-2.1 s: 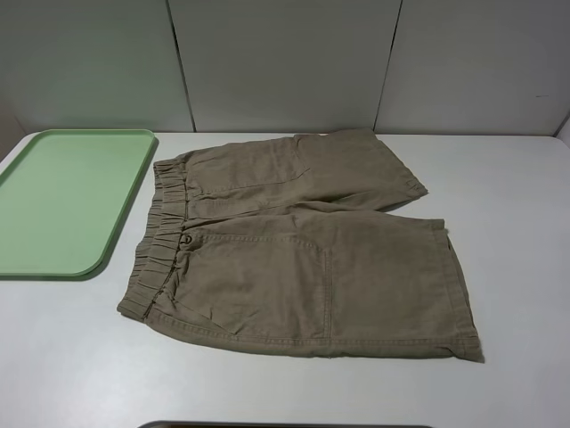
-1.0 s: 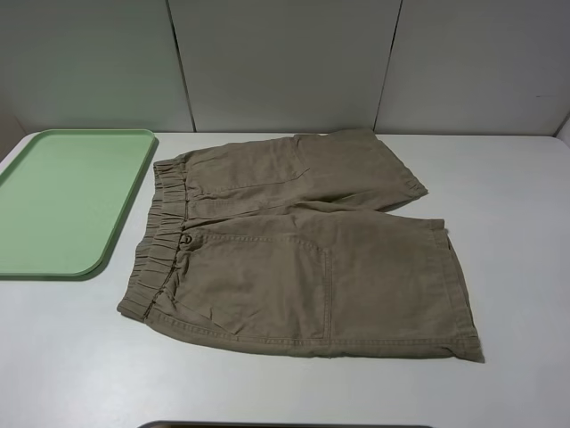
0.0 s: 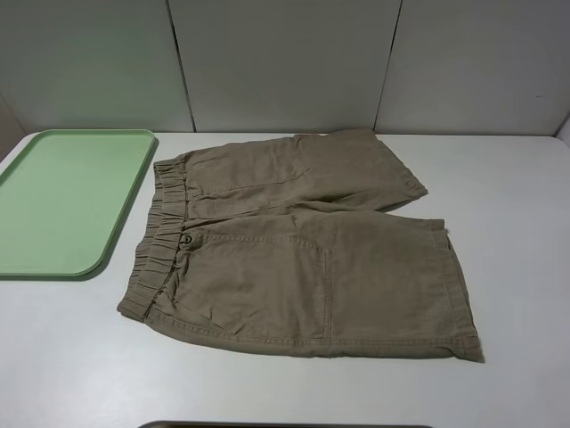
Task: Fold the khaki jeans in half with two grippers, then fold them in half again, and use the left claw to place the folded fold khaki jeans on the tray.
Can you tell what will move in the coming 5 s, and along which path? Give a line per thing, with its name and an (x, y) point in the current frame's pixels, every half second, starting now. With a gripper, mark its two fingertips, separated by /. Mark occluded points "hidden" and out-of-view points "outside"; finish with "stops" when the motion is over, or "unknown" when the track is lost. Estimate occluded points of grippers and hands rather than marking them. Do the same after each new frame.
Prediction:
left gripper: outside outside (109, 265)/(80, 185) (143, 279)/(129, 213) (141, 311)/(147, 252) (142, 319)/(154, 265) (145, 315)/(157, 264) (147, 309)/(158, 263) (149, 304)/(160, 261) (146, 307)/(158, 267) (137, 314)/(155, 273)
right gripper: outside outside (462, 334)/(478, 237) (464, 374)/(473, 297) (455, 384)/(458, 314) (434, 362)/(443, 314) (431, 359)/(437, 317) (432, 361)/(434, 322) (432, 362)/(430, 326) (430, 352)/(428, 335) (429, 346)/(427, 335)

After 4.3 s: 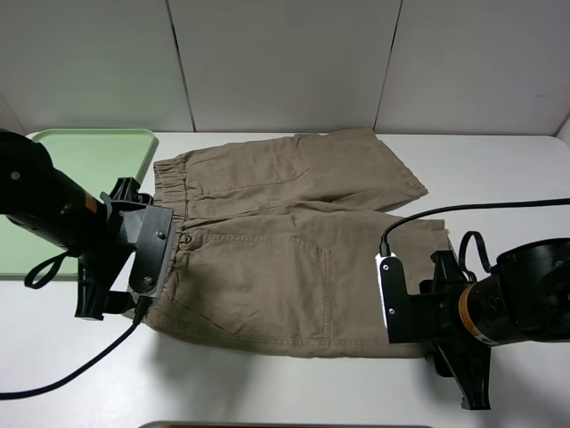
khaki jeans: (300, 253) (300, 253) (300, 252) (300, 252) (300, 252) (299, 253) (297, 253) (296, 253) (292, 249) (294, 219) (297, 184)
left gripper: (150, 304)/(159, 265) (141, 311)/(156, 271) (133, 318)/(153, 277) (138, 316)/(157, 277) (139, 321)/(157, 284) (138, 325)/(153, 294) (143, 319)/(151, 300) (147, 313)/(150, 305) (149, 304)/(150, 299) (166, 261)/(166, 256) (172, 204)/(170, 199)
right gripper: (430, 355)/(428, 334) (429, 349)/(428, 335) (428, 343)/(427, 335) (427, 341)/(427, 335) (427, 341)/(427, 335) (427, 341)/(426, 335) (427, 341)/(426, 335) (427, 341)/(426, 335) (418, 323)/(418, 317) (404, 261)/(405, 256) (378, 173)/(380, 168)

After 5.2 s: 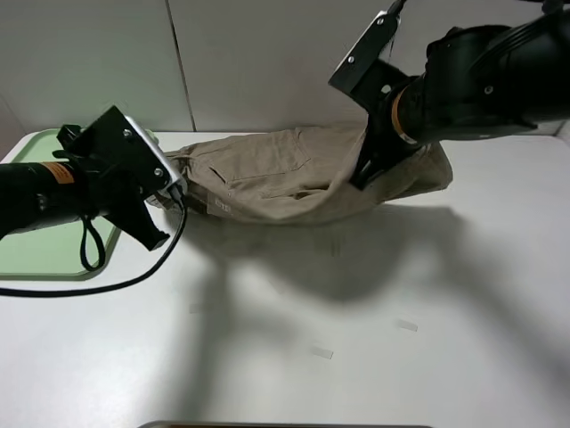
khaki jeans: (298, 174) (283, 160) (268, 146) (261, 153) (265, 169) stops
left gripper: (171, 185)/(168, 181) (158, 156)/(156, 152) (146, 127)/(144, 122) (139, 137)/(124, 105) (126, 104)/(114, 74) (68, 23)/(75, 5) outside outside outside outside outside
right gripper: (368, 143)/(370, 137) (360, 124)/(362, 118) (353, 104)/(355, 99) (351, 106)/(339, 90) (367, 100)/(354, 86) outside outside outside outside outside outside

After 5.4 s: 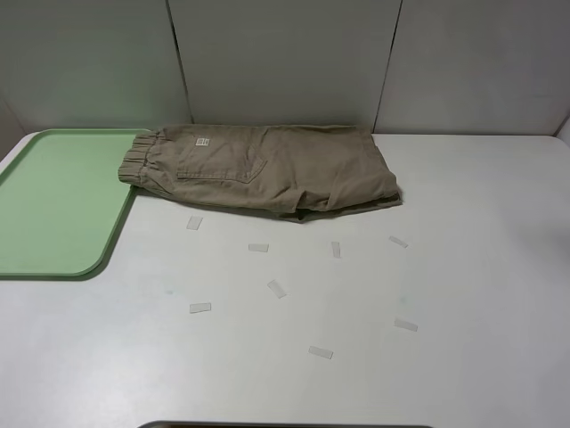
khaki jeans: (265, 169) (265, 169) (265, 169) (265, 169) (265, 169) (265, 169) (265, 169) (268, 170) (281, 183) (352, 209) (415, 215)
right gripper: outside outside outside (335, 115)/(393, 115) (344, 142)/(392, 141) (354, 166)/(398, 167) (358, 174)/(392, 172) (366, 178)/(377, 176) (385, 193)/(390, 189) (470, 221)/(475, 217) (526, 202)/(532, 198)

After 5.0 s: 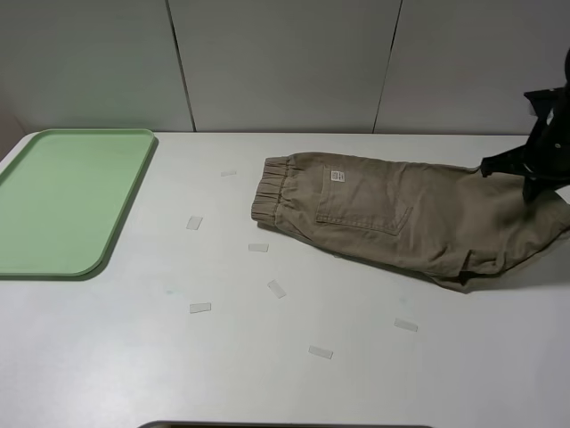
khaki jeans: (415, 215) (380, 205) (356, 198) (345, 197) (337, 196) stops
right gripper: (526, 202)/(532, 198) (429, 163)/(436, 161) (353, 141)/(370, 138) (309, 143)/(349, 137) (286, 144)/(344, 133) (375, 140)/(429, 119) (504, 134)/(537, 130) outside outside outside outside

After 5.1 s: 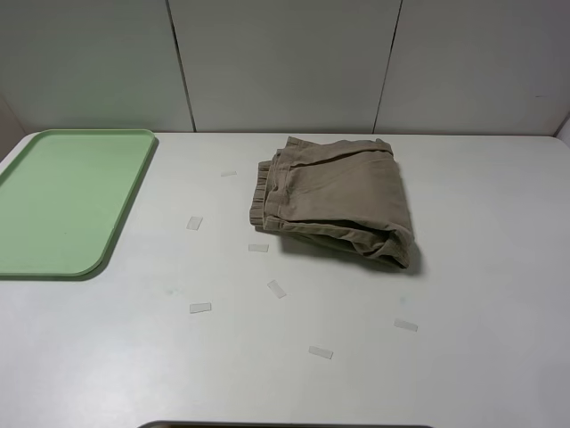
left gripper: outside outside outside outside outside (87, 204)/(18, 229) (136, 182)/(74, 201) (218, 164)/(166, 176) (273, 182)/(226, 193) (300, 185)/(256, 197) (284, 189)/(278, 195)

